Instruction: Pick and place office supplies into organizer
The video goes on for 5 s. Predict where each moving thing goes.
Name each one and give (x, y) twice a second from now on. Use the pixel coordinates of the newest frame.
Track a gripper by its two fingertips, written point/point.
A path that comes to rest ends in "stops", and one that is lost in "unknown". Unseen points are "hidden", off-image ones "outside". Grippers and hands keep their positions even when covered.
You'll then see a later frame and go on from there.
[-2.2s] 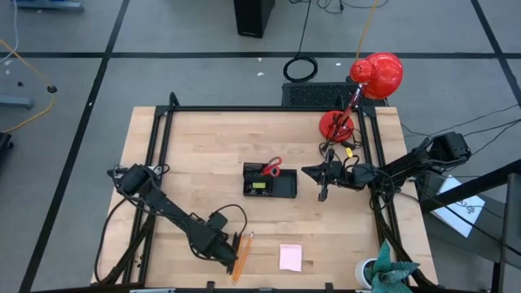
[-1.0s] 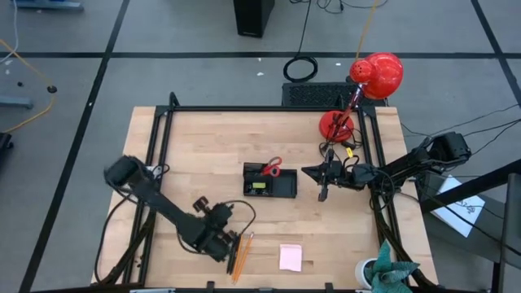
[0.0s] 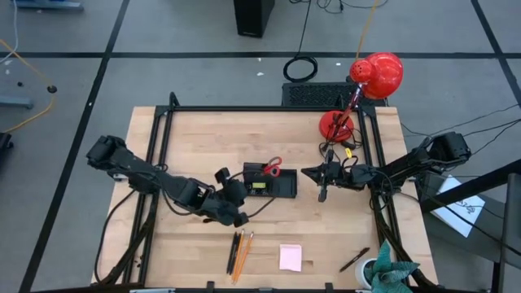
robot's left gripper: (251, 190)/(251, 190) (248, 192)/(249, 193) (243, 197)/(243, 198) (236, 225)/(236, 225) (233, 248)/(233, 249) (237, 251)/(238, 251) (228, 245)/(228, 246) (230, 257)/(230, 257) (214, 261)/(214, 261) (222, 254)/(222, 254) (224, 272)/(224, 272)
robot's right gripper: (301, 170)/(301, 170) (302, 183)/(302, 182) (312, 193)/(312, 192) (305, 188)/(305, 188) (305, 188)/(305, 188) stops

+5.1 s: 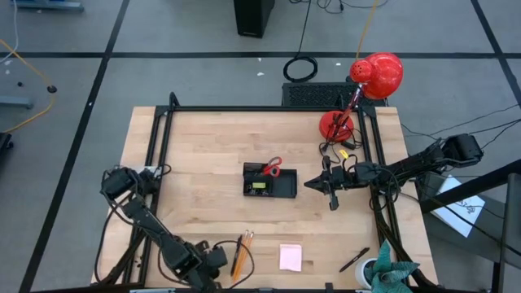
robot's left gripper: (219, 273)/(219, 273) (207, 275)/(208, 276) (226, 272)/(226, 273) (217, 264)/(217, 265) (206, 274)/(206, 274) (199, 276)/(199, 276) (191, 277)/(191, 277) (186, 273)/(187, 274) (192, 270)/(192, 271) (192, 261)/(192, 262) (191, 251)/(191, 251)

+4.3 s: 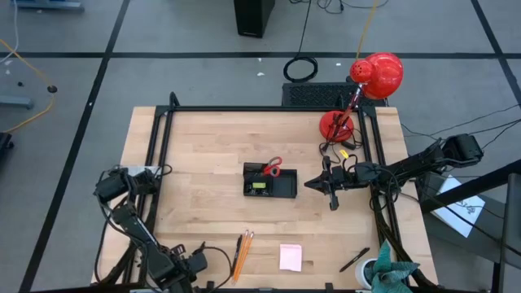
black pen: (193, 259) hidden hidden hidden hidden hidden hidden (216, 217) (236, 189) (257, 165) (262, 164)
robot's left gripper: (193, 269)/(193, 270) (188, 251)/(189, 251) (197, 249)/(197, 249) (189, 242)/(192, 248) (191, 239)/(195, 248) (196, 243)/(198, 248) (200, 244)/(200, 246) (218, 219)/(218, 219) (239, 183)/(239, 184) (268, 163)/(269, 165) (272, 165)/(272, 167)

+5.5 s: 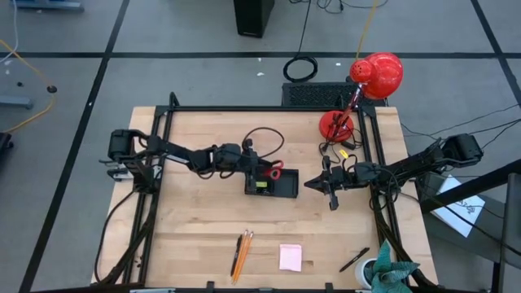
black pen: (236, 255) (236, 255) hidden hidden hidden hidden hidden (213, 246) (212, 246) (212, 246) (207, 246)
orange pencil: (240, 256) (240, 256) (240, 256) (240, 256) (238, 255) (232, 252) (222, 248) (217, 246) stops
orange pencil: (244, 258) (244, 258) (244, 258) (244, 258) (241, 256) (234, 251) (225, 246) (220, 243) stops
robot's left gripper: (271, 163)/(271, 166) (271, 160)/(272, 169) (254, 215)/(254, 220) (255, 264)/(255, 264) (244, 260)/(244, 260) (233, 257)/(233, 258) (220, 246)/(220, 247) (229, 255)/(229, 256) (218, 249)/(218, 249) (218, 245)/(218, 245) (209, 245)/(209, 245)

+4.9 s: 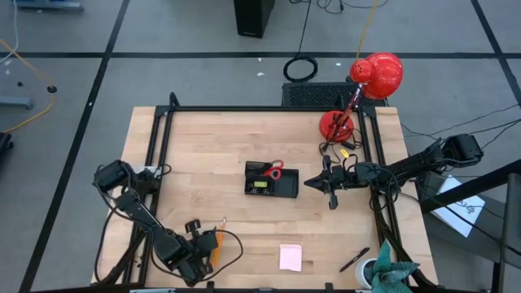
orange pencil: (217, 246) (217, 246) (217, 246) (217, 246) (218, 253) (220, 254) stops
orange pencil: (220, 243) (220, 243) (220, 243) (220, 243) (222, 253) (234, 255) (246, 257) stops
robot's left gripper: (211, 245)/(211, 246) (203, 243)/(203, 243) (216, 245)/(217, 246) (217, 245)/(217, 245) (211, 255)/(211, 255) (207, 255)/(207, 255) (196, 254)/(196, 254) (204, 250)/(204, 251) (212, 243)/(213, 243) (204, 233)/(209, 243) (205, 231)/(210, 240)

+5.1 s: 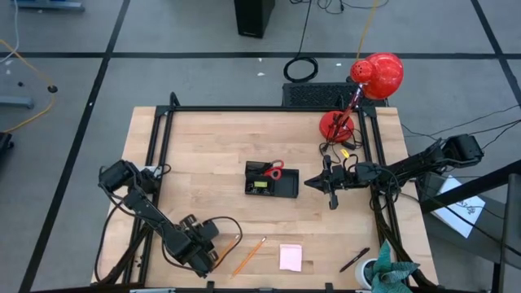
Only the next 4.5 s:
black pen: hidden hidden hidden (224, 173) (244, 167) (255, 163) (260, 166) stops
robot's left gripper: (206, 232)/(210, 239) (214, 234)/(215, 235) (225, 202)/(226, 202) (227, 166)/(227, 167) (253, 160)/(253, 161) (265, 162)/(265, 163) (267, 167)/(267, 168) (266, 163)/(267, 165) (267, 165)/(266, 173) (242, 206)/(243, 212)

